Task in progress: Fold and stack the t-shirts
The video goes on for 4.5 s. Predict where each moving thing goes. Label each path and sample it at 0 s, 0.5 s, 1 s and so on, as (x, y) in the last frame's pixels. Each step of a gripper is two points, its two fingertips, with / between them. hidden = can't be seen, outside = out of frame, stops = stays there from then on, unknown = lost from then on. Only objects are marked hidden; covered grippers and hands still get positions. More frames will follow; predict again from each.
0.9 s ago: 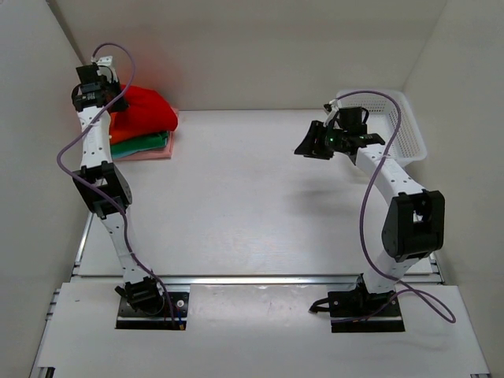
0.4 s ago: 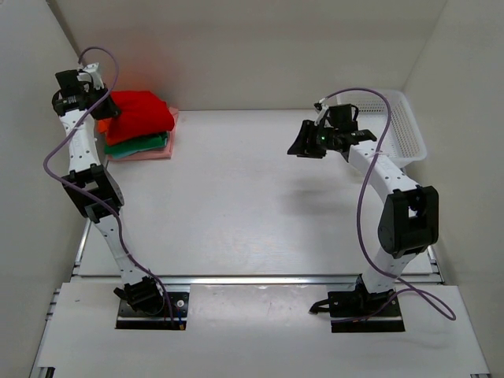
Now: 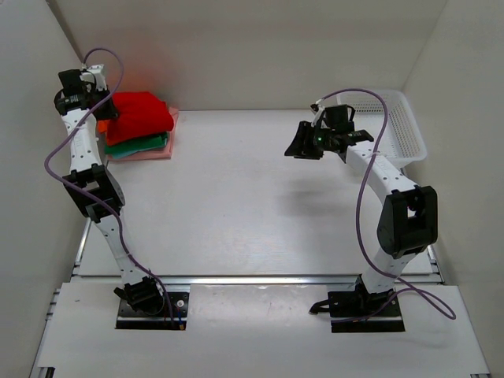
robot's left gripper: (117, 114)/(117, 114) (110, 117)/(110, 117) (106, 109)/(109, 109) (103, 100)/(119, 99) (159, 92)/(179, 93) (157, 110)/(175, 112) (159, 122)/(160, 122) (153, 132)/(153, 132) (140, 132)/(160, 132) (179, 165)/(199, 159)
robot's right gripper: (285, 154)/(294, 156) (280, 152)/(289, 154) (274, 158)/(283, 160) (271, 163)/(280, 165) (278, 162)/(286, 164) (287, 164)/(295, 167) (286, 163)/(294, 166) (285, 161)/(293, 165) (289, 162)/(296, 166) (319, 161)/(329, 165)

